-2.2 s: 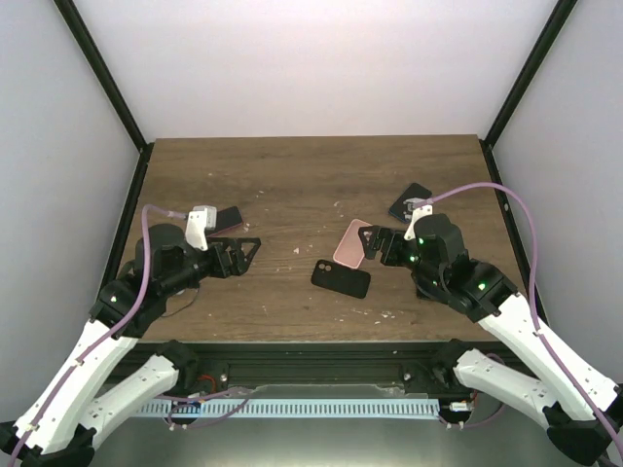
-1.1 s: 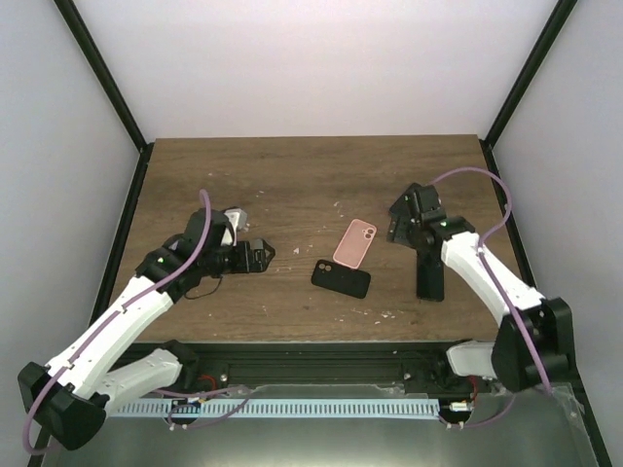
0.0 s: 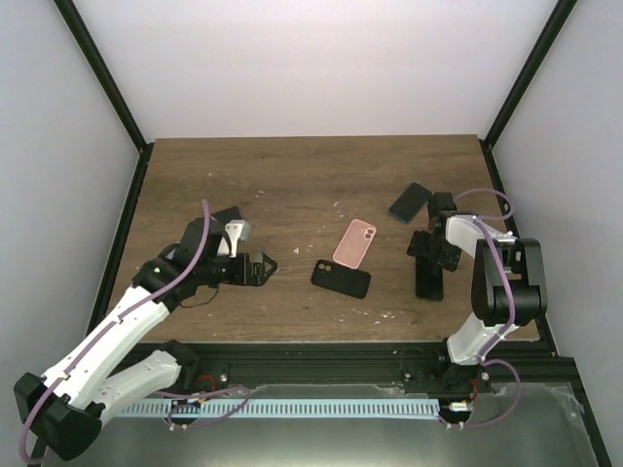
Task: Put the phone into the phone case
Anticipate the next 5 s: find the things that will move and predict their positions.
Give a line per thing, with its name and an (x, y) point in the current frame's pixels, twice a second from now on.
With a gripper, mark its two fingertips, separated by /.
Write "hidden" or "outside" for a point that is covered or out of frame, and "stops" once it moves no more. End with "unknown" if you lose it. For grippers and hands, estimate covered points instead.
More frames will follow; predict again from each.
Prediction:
black phone case: (341, 279) (341, 279) (341, 279) (341, 279) (341, 280) (344, 281) (344, 281) (344, 281) (344, 281) (349, 274) (325, 272)
black phone: (429, 274) (418, 274) (411, 273) (411, 274) (411, 275) (410, 275) (409, 275) (407, 274) stops
robot's left gripper: (247, 263)/(277, 266) (256, 267)/(281, 266) (288, 253)/(310, 249) (308, 247)/(329, 248) (311, 262)/(328, 266) (314, 276)/(331, 282) (327, 249)/(338, 263) (328, 256)/(334, 270) (327, 259)/(332, 271) (327, 268)/(327, 269) (296, 263)/(296, 263)
robot's right gripper: (415, 254)/(444, 265) (410, 253)/(436, 263) (397, 253)/(425, 262) (398, 260)/(427, 268) (399, 262)/(425, 268) (397, 261)/(423, 269) (397, 260)/(422, 268) (396, 259)/(420, 266) (392, 257)/(421, 266) (391, 260)/(424, 270) (388, 263)/(422, 271)

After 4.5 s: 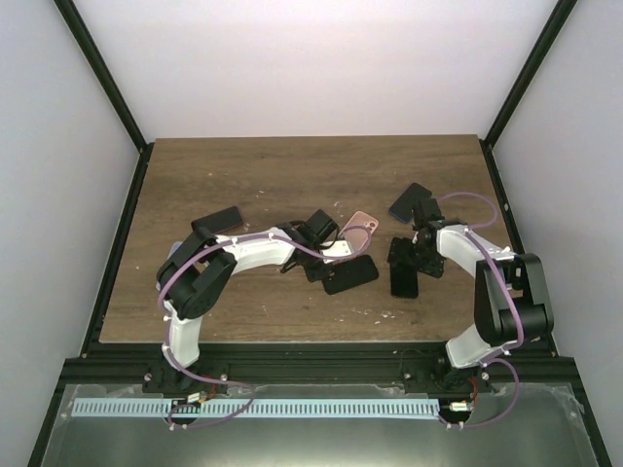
black phone case: (349, 274) (325, 272) (301, 270) (300, 270) (302, 272) (306, 273) (312, 275) stops
black phone: (404, 272) (404, 272) (404, 272) (393, 271) (379, 269) (359, 264) (327, 257) (313, 264) (311, 270) (312, 274) (312, 275)
robot's left gripper: (327, 268)/(327, 269) (297, 263)/(297, 263) (280, 284)/(280, 284) (286, 292)/(307, 286) (280, 275)/(299, 268) (298, 286)/(313, 278) (262, 263)/(285, 250) (248, 267)/(269, 253) (252, 274)/(270, 261) (256, 275)/(272, 262) (258, 278)/(274, 265)
robot's right gripper: (391, 260)/(424, 270) (388, 263)/(422, 271) (390, 269)/(420, 274) (385, 271)/(412, 275) (364, 272)/(391, 277) (351, 257)/(375, 265) (314, 252)/(338, 257) (293, 268)/(317, 268) (296, 269)/(320, 269) (297, 273)/(321, 273) (295, 272)/(324, 273)

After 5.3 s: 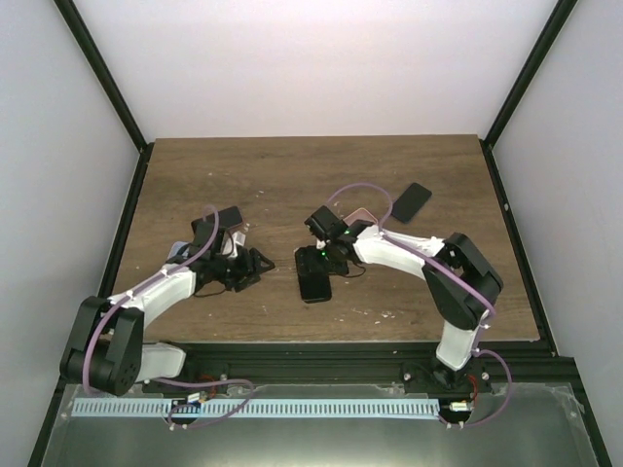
black phone case: (312, 275) (312, 275) (312, 275) (310, 276) (310, 279) (308, 280) (306, 280) (305, 281) (302, 284) stops
black phone: (312, 275) (312, 275) (312, 275) (310, 276) (310, 279) (308, 280) (306, 280) (305, 281) (302, 284) stops
robot's left gripper: (261, 277)/(274, 266) (280, 273)/(291, 265) (289, 270)/(297, 265) (297, 268)/(301, 265) (295, 270)/(302, 266) (295, 277)/(299, 274) (296, 278)/(300, 275) (293, 281)/(297, 279) (286, 289)/(294, 285) (285, 289)/(293, 285) (285, 287)/(288, 285)
robot's right gripper: (298, 270)/(326, 270) (319, 274)/(335, 275) (321, 272)/(330, 273) (317, 275)/(324, 276) (319, 280)/(325, 281) (318, 280)/(324, 282) (316, 280)/(323, 282) (313, 279)/(320, 282) (305, 277)/(310, 281) (305, 276)/(312, 279) (305, 281)/(314, 284)

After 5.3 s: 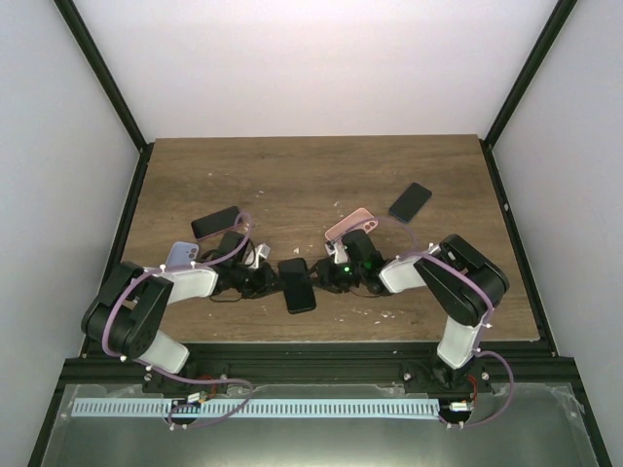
black phone case: (297, 286) (293, 286) (290, 287) (289, 287) (289, 287) (288, 287) (288, 277) (291, 273) stops
black phone: (297, 286) (293, 286) (290, 287) (289, 287) (289, 287) (288, 286) (288, 277) (291, 273) stops
robot's left gripper: (284, 287)/(286, 286) (279, 288)/(282, 286) (276, 289)/(279, 287) (276, 289)/(278, 287) (277, 290)/(279, 288) (275, 293)/(282, 288) (268, 259)/(280, 251) (266, 247)/(274, 246) (273, 252)/(275, 251) stops
robot's right gripper: (302, 279)/(310, 283) (299, 278)/(307, 284) (296, 278)/(303, 285) (294, 275)/(300, 283) (288, 283)/(293, 289) (290, 286)/(293, 288) (292, 278)/(293, 280) (296, 271)/(296, 271) stops

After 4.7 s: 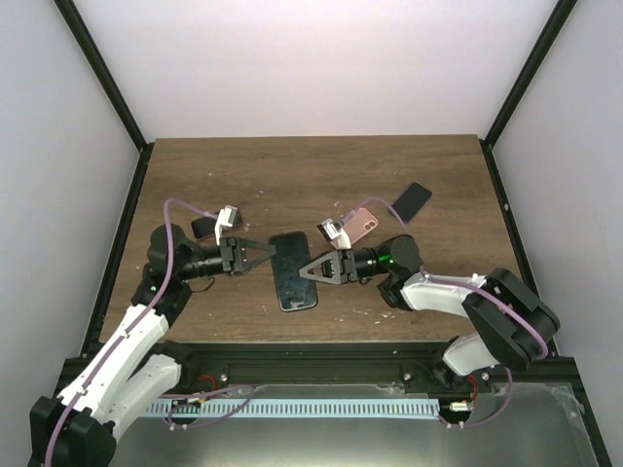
black phone case: (293, 271) (293, 269) (293, 253) (294, 246) (295, 248) (297, 253) (301, 258) (308, 269) (313, 287) (318, 292) (322, 293)
black phone: (293, 271) (293, 269) (293, 253) (294, 246) (295, 248) (297, 253) (301, 258) (308, 269) (313, 287) (318, 292) (322, 293)
robot's left gripper: (276, 251)/(276, 250) (275, 252)/(276, 248) (277, 267)/(277, 261) (284, 271)/(284, 266) (285, 271)/(285, 269) (284, 274)/(285, 271) (284, 272)/(285, 271) (271, 273)/(286, 264) (257, 277)/(279, 268) (254, 278)/(277, 268) (254, 271)/(277, 264)
robot's right gripper: (300, 273)/(297, 273) (298, 266)/(297, 267) (299, 250)/(298, 251) (300, 243)/(299, 245) (301, 246)/(300, 248) (302, 252)/(303, 254) (303, 254)/(304, 256) (309, 265)/(311, 267) (315, 284)/(318, 286) (317, 285)/(326, 290) (328, 260)/(350, 270)

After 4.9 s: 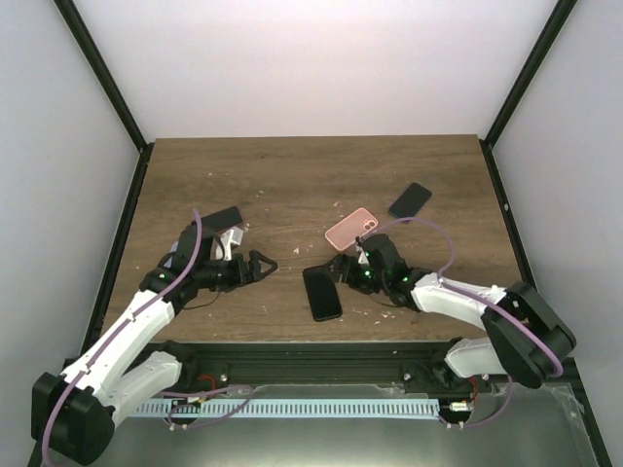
pink phone case: (351, 229) (351, 229) (351, 229) (351, 229) (351, 229) (351, 229) (351, 229) (357, 235) (361, 244) (365, 255) (366, 258)
robot's left gripper: (254, 274)/(277, 266) (252, 260)/(275, 259) (252, 262)/(275, 261) (261, 258)/(283, 252) (291, 228)/(307, 222) (312, 218)/(326, 215) (324, 222)/(336, 223) (339, 237)/(344, 238) (345, 252)/(346, 252) (336, 267)/(347, 269) (341, 268)/(354, 268)
robot's right gripper: (323, 267)/(344, 276) (364, 216)/(394, 231) (396, 198)/(425, 215) (398, 190)/(426, 205) (402, 188)/(430, 204) (402, 189)/(427, 207) (405, 191)/(428, 207) (409, 201)/(430, 212) (413, 217)/(434, 227) (408, 208)/(437, 224) (407, 191)/(434, 208)

